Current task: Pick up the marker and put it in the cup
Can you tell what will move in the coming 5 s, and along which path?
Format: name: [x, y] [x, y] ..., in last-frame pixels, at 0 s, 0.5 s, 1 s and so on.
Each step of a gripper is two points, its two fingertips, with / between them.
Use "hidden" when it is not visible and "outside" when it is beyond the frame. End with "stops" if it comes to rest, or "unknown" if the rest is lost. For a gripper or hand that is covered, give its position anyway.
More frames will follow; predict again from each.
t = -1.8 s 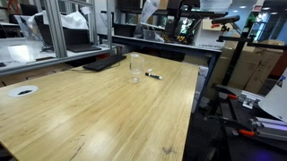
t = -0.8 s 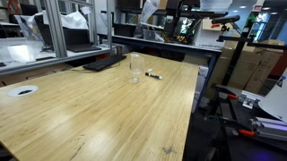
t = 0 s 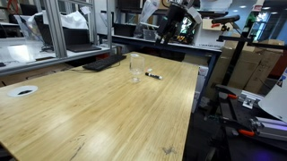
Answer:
gripper: [164, 44]/[158, 44] [168, 48]/[162, 50] [168, 48]/[162, 50] [168, 49]/[161, 50] [164, 55]/[157, 57] [157, 54]/[151, 57] [155, 59]/[150, 62] [155, 60]/[150, 63] [156, 64]/[150, 67] [155, 68]/[150, 71] [154, 69]/[149, 72]

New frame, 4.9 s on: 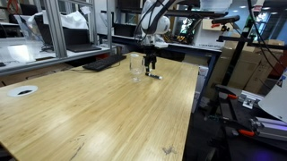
black and white marker: [153, 76] [153, 76] [153, 76] [153, 73] [152, 66] [148, 46] [139, 42] [133, 45] [137, 47] [137, 48] [137, 53]
gripper: [153, 69]/[148, 72] [154, 72]/[149, 75] [152, 74]/[149, 76] [151, 75]/[150, 75] [149, 65]/[148, 65] [145, 41]/[144, 41] [133, 33]/[131, 33] [129, 38]/[128, 38] [136, 41]/[134, 41] [135, 42]/[133, 42] [137, 43]/[133, 44]

